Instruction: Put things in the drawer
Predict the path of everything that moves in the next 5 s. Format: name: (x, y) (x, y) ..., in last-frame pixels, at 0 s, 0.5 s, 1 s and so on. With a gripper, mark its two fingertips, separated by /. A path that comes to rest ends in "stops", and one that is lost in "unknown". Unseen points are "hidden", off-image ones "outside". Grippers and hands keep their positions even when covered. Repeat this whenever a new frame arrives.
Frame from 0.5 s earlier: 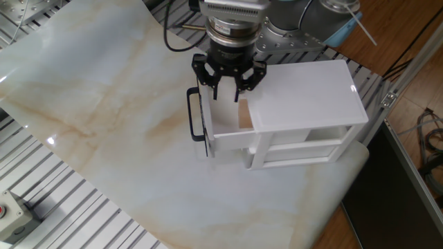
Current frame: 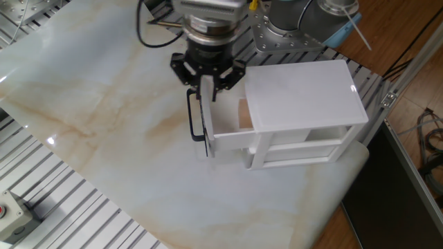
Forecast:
gripper: (217, 95)/(201, 93) (202, 105)/(186, 103) (193, 116)/(176, 115) (193, 122)/(176, 121) (194, 125)/(178, 124) (196, 125)/(181, 125) (199, 122)/(183, 121) (198, 112)/(190, 112) (186, 107)/(185, 107) (180, 117)/(179, 117) (179, 124)/(178, 124)

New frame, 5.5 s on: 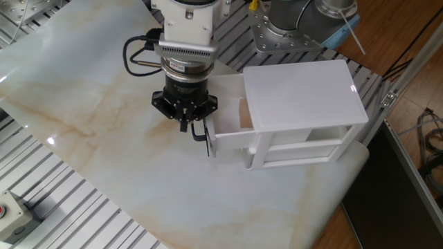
white drawer with black bar handle: (251, 110) (258, 109) (266, 107) (274, 107) (281, 106) (286, 106) (292, 105) (298, 105) stops
gripper: (184, 127)/(184, 127) (194, 124)/(193, 124) (201, 119)/(201, 119) (209, 116)/(208, 116) (215, 115)/(215, 115) (220, 114)/(220, 114) (226, 113)/(226, 113) (232, 113)/(232, 113) (235, 113)/(235, 113) (225, 111)/(224, 110) (196, 103)/(195, 103)

